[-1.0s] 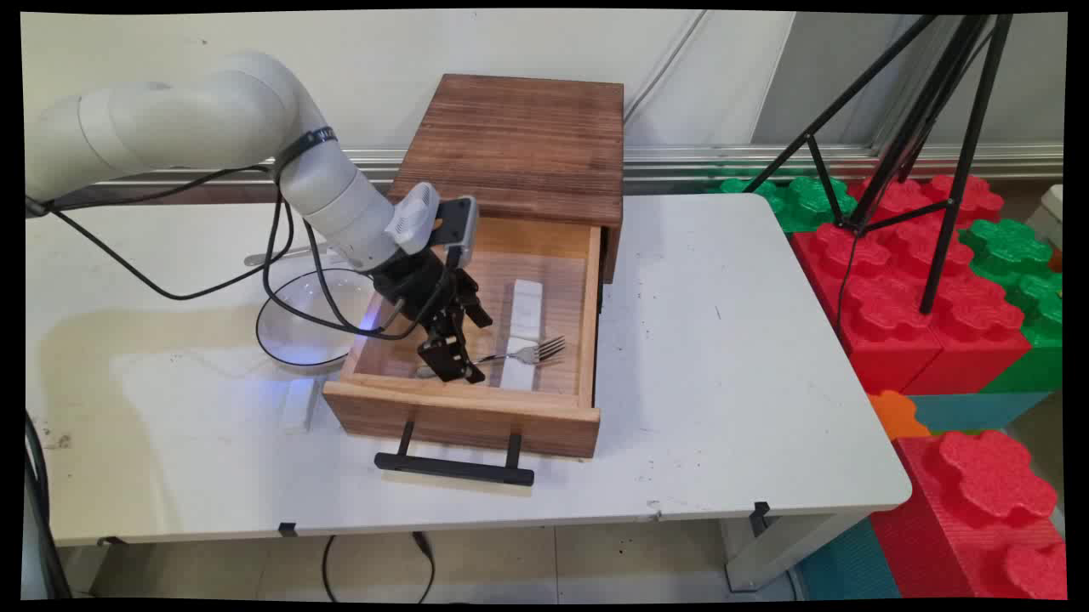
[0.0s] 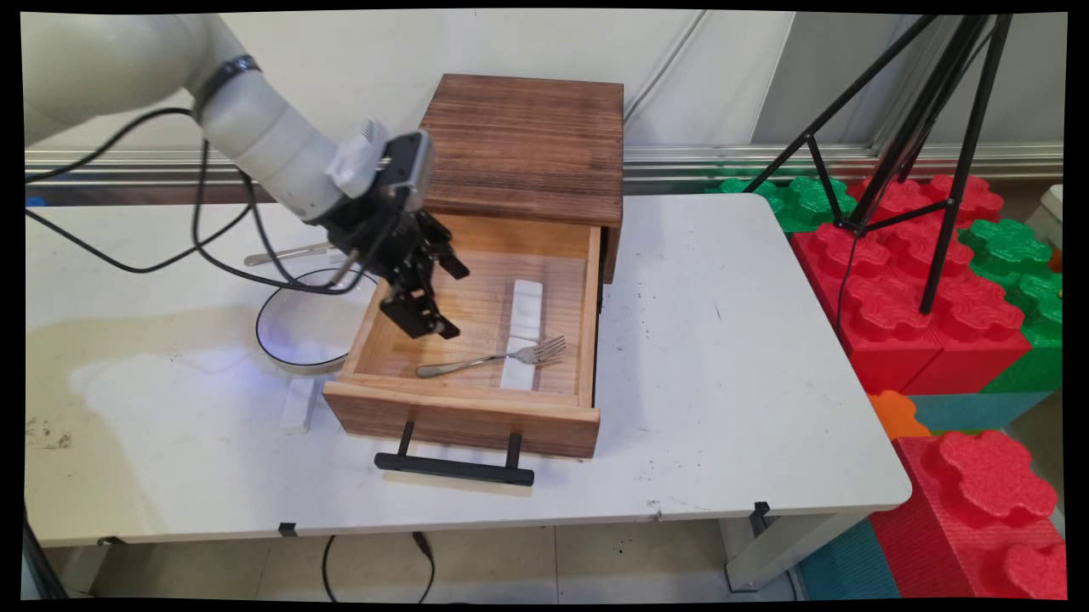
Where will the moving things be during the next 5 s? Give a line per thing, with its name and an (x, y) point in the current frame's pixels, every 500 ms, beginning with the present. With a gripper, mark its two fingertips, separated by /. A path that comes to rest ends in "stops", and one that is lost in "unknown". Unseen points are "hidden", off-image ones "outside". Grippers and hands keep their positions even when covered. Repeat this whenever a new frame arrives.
black robot gripper: (456, 335)/(466, 274) (410, 320)/(421, 257) (346, 302)/(361, 239) (298, 282)/(312, 221) (281, 270)/(292, 215) (278, 263)/(285, 212) (286, 262)/(288, 217) (294, 260)/(294, 224) (299, 257)/(300, 233) (304, 254)/(306, 242) (298, 249)/(300, 240)

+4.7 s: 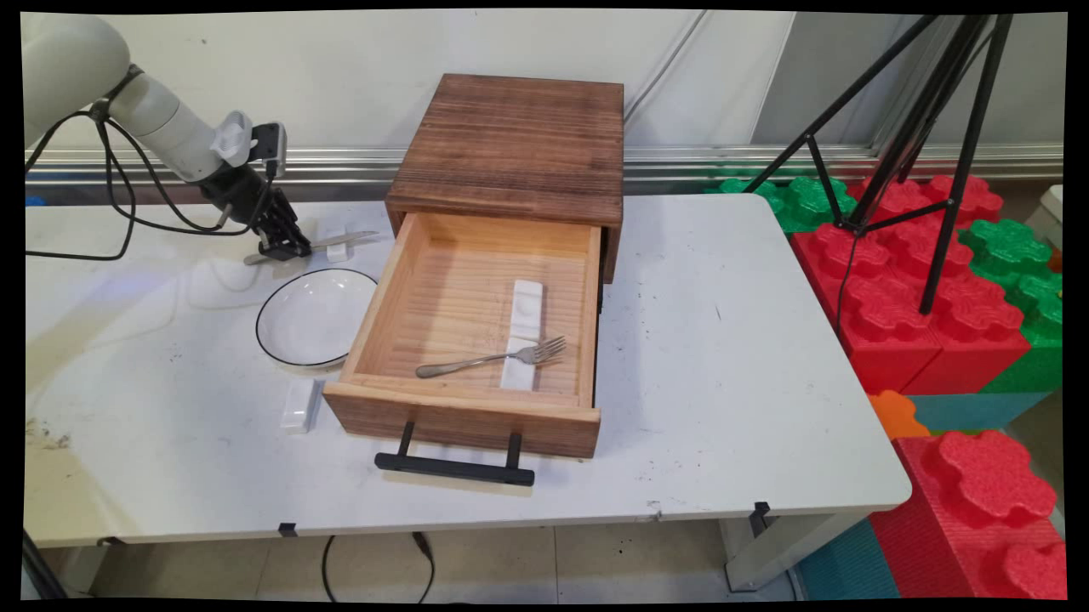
silver table knife: (310, 247) (297, 239) (284, 231) (273, 221) (273, 203) (311, 191) (372, 200) (431, 224) (490, 249) (511, 269) (508, 283)
black robot gripper: (306, 253)/(308, 245) (294, 246)/(296, 237) (282, 239)/(284, 230) (270, 229)/(272, 219) (268, 213)/(271, 202) (303, 204)/(307, 192) (362, 213)/(367, 202) (421, 237)/(425, 225) (480, 261)/(483, 249) (504, 280)/(507, 269) (504, 293)/(506, 283)

